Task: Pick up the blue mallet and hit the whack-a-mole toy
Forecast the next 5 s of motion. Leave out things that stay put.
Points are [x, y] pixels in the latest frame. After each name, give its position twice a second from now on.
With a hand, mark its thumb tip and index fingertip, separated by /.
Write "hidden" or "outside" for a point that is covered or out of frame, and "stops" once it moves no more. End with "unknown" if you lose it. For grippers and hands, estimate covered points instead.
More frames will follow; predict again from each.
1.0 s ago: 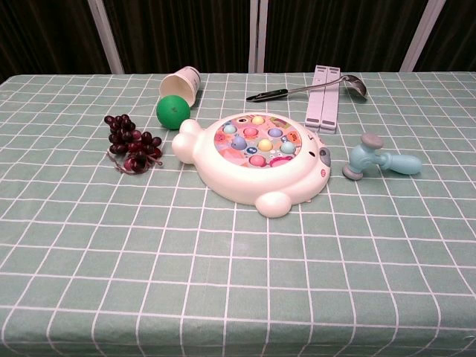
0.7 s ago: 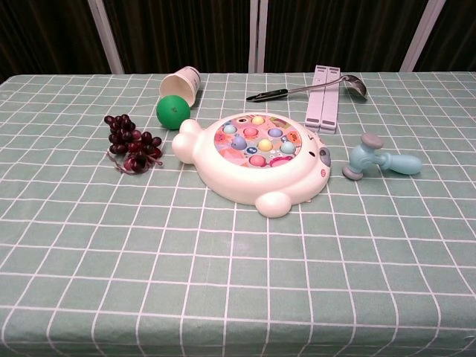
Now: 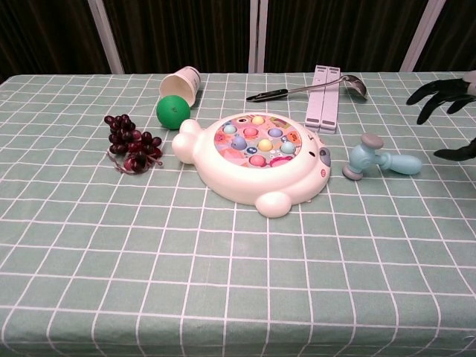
blue toy mallet: [381, 158] [381, 158] [381, 158] [380, 158] [385, 149] [387, 122] [347, 112] [310, 117] [314, 108] [326, 117] [374, 112]
five-fingered robot hand: [435, 154]/[408, 103] [392, 161]/[377, 134] [377, 165]/[370, 144] [375, 166]/[371, 147] [376, 157]/[373, 137] [377, 130]/[369, 108] [338, 120]/[327, 97] [301, 125]/[290, 103] [305, 118]/[295, 94] [316, 126]/[306, 103] [364, 121]/[357, 97]

